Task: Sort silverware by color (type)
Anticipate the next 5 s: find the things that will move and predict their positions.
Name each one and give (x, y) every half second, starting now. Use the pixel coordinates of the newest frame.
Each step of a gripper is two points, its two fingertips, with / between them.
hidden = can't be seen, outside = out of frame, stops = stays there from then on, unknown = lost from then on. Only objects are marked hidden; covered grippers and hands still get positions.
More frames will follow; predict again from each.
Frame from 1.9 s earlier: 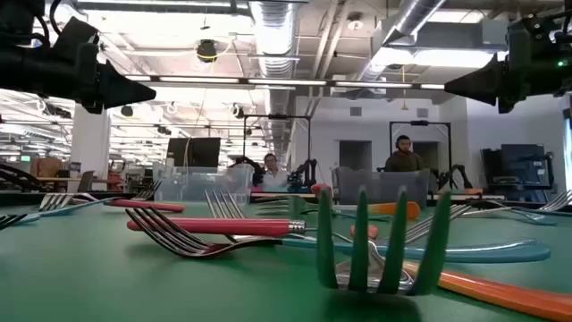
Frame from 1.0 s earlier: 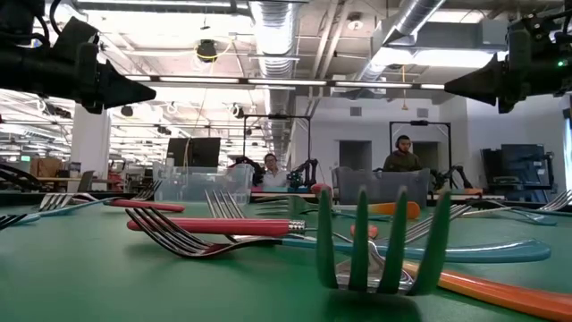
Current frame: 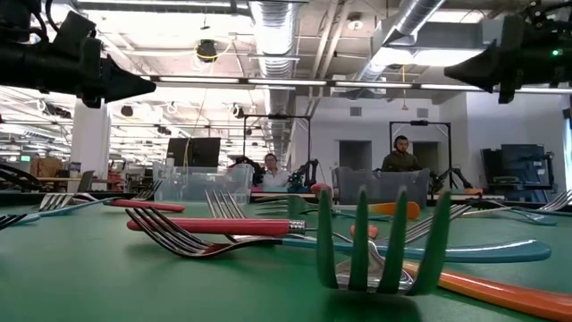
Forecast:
orange-handled fork: (508, 209) (508, 209) (508, 209) (508, 209) (508, 209) (508, 209) (516, 186) (529, 148) (542, 110) hidden hidden
robot's left gripper: (154, 90)/(155, 89) (159, 72)/(160, 70) (176, 97)/(179, 93) (181, 101)/(185, 98) (181, 106)/(185, 104) (181, 106)/(186, 105) (181, 110)/(186, 108) (181, 111)/(185, 109) (181, 111)/(185, 108) (183, 102)/(187, 98) (186, 95)/(189, 91)
robot's right gripper: (443, 70)/(444, 72) (430, 86)/(434, 89) (452, 144)/(461, 146) (495, 194)/(504, 194) (514, 209)/(513, 206) (486, 191)/(480, 189) (504, 226)/(496, 221) (457, 192)/(457, 191) (503, 120)/(503, 121) outside outside

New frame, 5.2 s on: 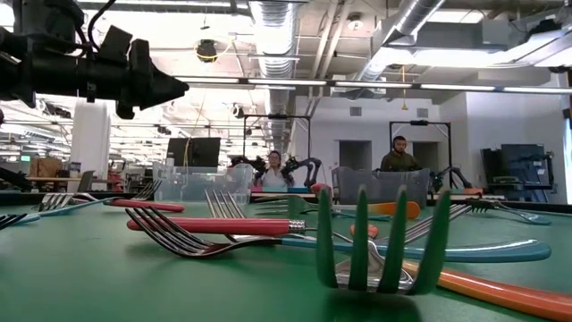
red-handled fork: (311, 199) (311, 199) (311, 199) (311, 199) (314, 203) (318, 210) (342, 189) (360, 131) (366, 153) (373, 175) (379, 197)
robot's left gripper: (186, 93)/(189, 89) (191, 84)/(191, 77) (187, 99)/(186, 92) (175, 133)/(176, 125) (170, 140)/(172, 134) (168, 139)/(172, 135) (163, 148)/(167, 144) (166, 140)/(170, 137) (168, 143)/(172, 138) (169, 140)/(173, 137) (173, 134)/(176, 130)
robot's right gripper: outside outside (429, 123)/(438, 133) (335, 161)/(346, 174) (312, 197)/(333, 215) (321, 218)/(331, 224) (327, 185)/(331, 188) (354, 133)/(356, 134) (370, 163)/(371, 162) (369, 159)/(375, 156) (347, 129)/(354, 132)

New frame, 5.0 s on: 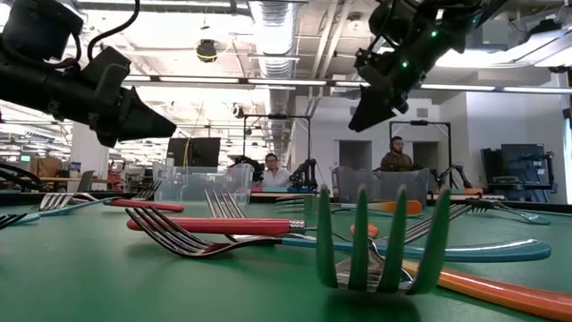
blue-handled fork: (2, 223) (2, 223) (2, 223) (2, 223) (2, 223) (2, 223) (2, 223) (2, 223) (2, 223) (2, 223) (16, 207)
robot's left gripper: (173, 134)/(176, 130) (176, 129)/(175, 124) (180, 113)/(178, 108) (182, 110)/(187, 107) (183, 134)/(186, 129) (167, 84)/(161, 70) (175, 61)/(169, 51) (186, 91)/(175, 77) (90, 158)/(63, 143) outside outside
robot's right gripper: (347, 129)/(354, 132) (343, 141)/(347, 145) (336, 135)/(341, 139) (338, 128)/(345, 130) (325, 114)/(334, 118) (340, 93)/(347, 101) (384, 95)/(391, 104) (378, 98)/(387, 105) (381, 99)/(390, 106) (381, 111)/(390, 118) (382, 113)/(391, 120)

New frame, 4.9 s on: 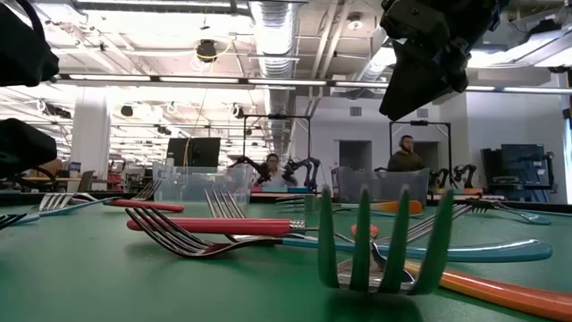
blue-handled fork: (2, 223) (74, 144) (139, 79) (175, 65) (196, 57) (196, 57) (202, 79) (227, 90) (244, 99) (212, 131) (222, 163)
robot's left gripper: outside outside (169, 74)/(169, 74) (208, 55)/(208, 54) (214, 56)/(214, 56) (214, 56)/(214, 56) (213, 59)/(214, 56) (181, 67)/(183, 63) (173, 73)/(178, 71) (173, 79)/(177, 76) (164, 87)/(169, 85)
robot's right gripper: (382, 113)/(391, 120) (379, 111)/(388, 118) (321, 57)/(334, 77) (249, 43)/(265, 75) (223, 34)/(235, 67) (223, 32)/(229, 47) (225, 49)/(225, 50) (234, 72)/(234, 72) (246, 84)/(246, 85) (219, 118)/(219, 118) (210, 126)/(221, 136)

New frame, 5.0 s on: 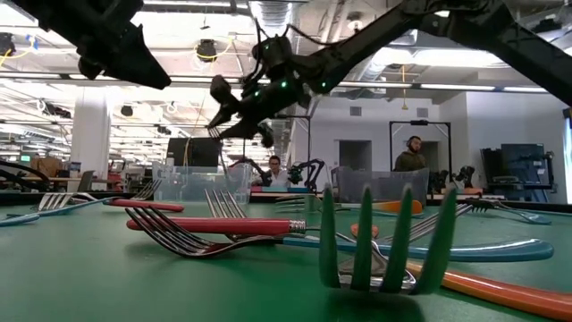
blue-handled fork: (222, 163) (218, 177) (214, 191) stops
orange-handled fork: (351, 206) (351, 206) (351, 206) (351, 206) (351, 206) (351, 206) (351, 206) (351, 206) (380, 170) (475, 134) hidden
robot's left gripper: (164, 87)/(169, 85) (162, 88)/(166, 85) (143, 96)/(147, 92) (139, 142)/(144, 142) (147, 147)/(151, 147) (176, 137)/(178, 137) (186, 140)/(188, 140) (185, 140)/(188, 140) (185, 140)/(188, 141) (186, 138)/(189, 139) (198, 139)/(202, 139)
robot's right gripper: (210, 126)/(221, 136) (219, 121)/(231, 128) (256, 137)/(266, 144) (306, 86)/(313, 101) (348, 104)/(356, 117) (413, 150)/(424, 156) (377, 176)/(381, 177) (370, 216)/(370, 214) (381, 183)/(382, 183) (516, 121)/(516, 121) outside

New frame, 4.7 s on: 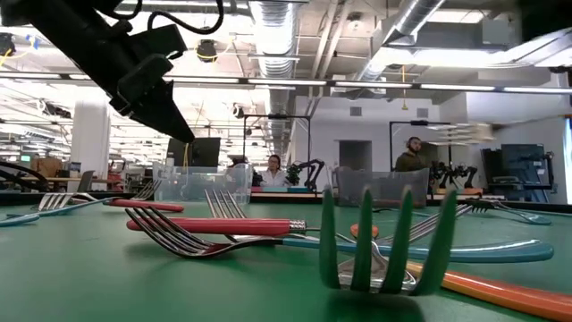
robot's left gripper: (189, 140)/(192, 141) (207, 137)/(210, 137) (209, 137)/(212, 137) (211, 135)/(215, 134) (215, 104)/(219, 103) (188, 25)/(184, 16) (150, 30)/(143, 21) (141, 45)/(135, 36) (138, 71)/(132, 64) (134, 92)/(128, 87) (135, 102)/(131, 99)
robot's right gripper: outside outside outside outside outside outside (421, 73)/(422, 76) (362, 72)/(364, 74) (357, 79)/(359, 81) (355, 84)/(357, 86) (353, 82)/(356, 85)

